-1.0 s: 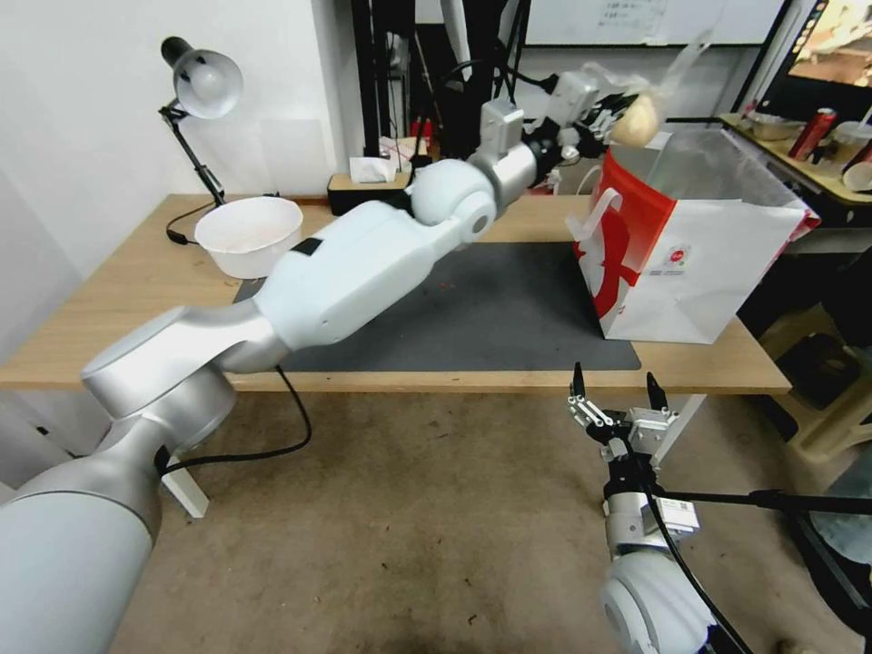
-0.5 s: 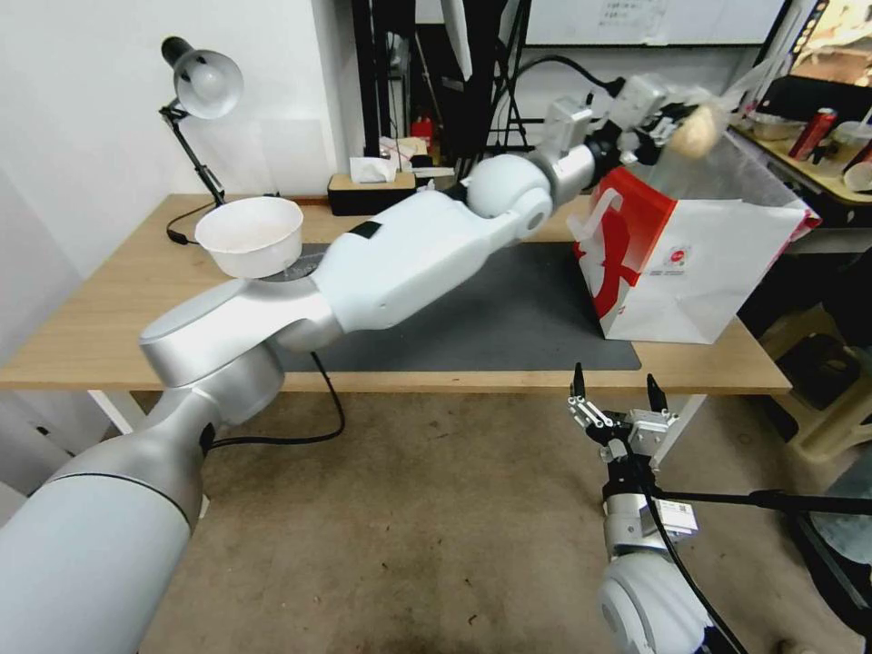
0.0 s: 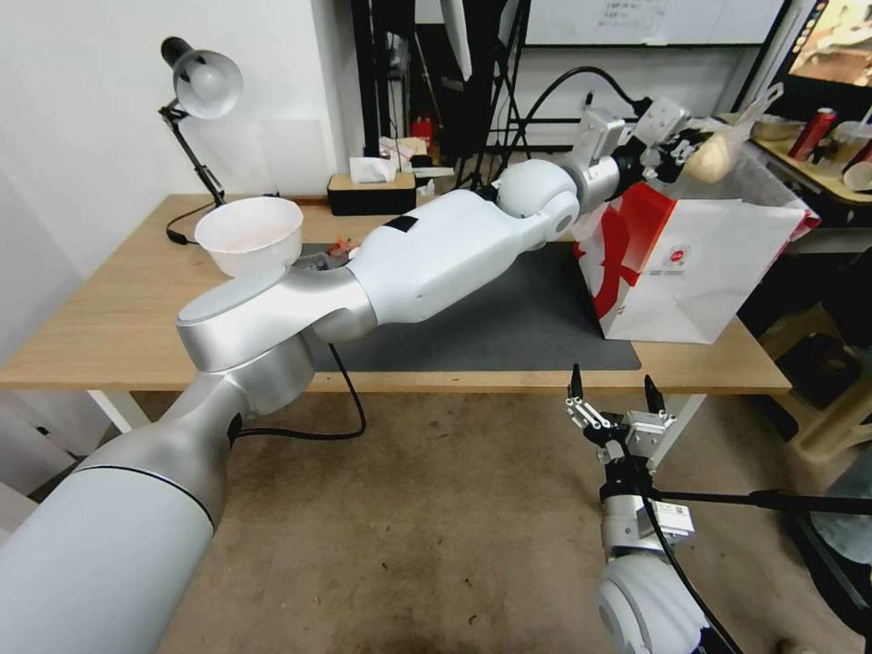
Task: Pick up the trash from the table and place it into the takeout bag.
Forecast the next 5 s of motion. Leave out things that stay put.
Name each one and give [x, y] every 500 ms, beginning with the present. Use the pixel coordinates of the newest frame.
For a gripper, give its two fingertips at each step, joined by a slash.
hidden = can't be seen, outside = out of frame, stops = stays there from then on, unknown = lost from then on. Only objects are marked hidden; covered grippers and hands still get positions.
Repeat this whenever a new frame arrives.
robot's left gripper: [716, 131]/[716, 131] [702, 125]/[729, 140] [647, 80]/[713, 105] [531, 110]/[590, 122] [419, 150]/[472, 159] [347, 205]/[398, 213] [300, 238]/[356, 248] [259, 286]/[320, 294] [216, 335]/[281, 337] [205, 368]/[271, 368] [223, 365]/[288, 368]
robot's right gripper: [645, 377]/[577, 367] [647, 375]/[579, 365] [647, 372]/[577, 362] [646, 373]/[577, 363] [643, 374]/[574, 364] [632, 378]/[564, 369] [627, 379]/[560, 371] [628, 379]/[560, 372] [623, 379]/[556, 372] [619, 382]/[553, 375] [617, 386]/[550, 379]

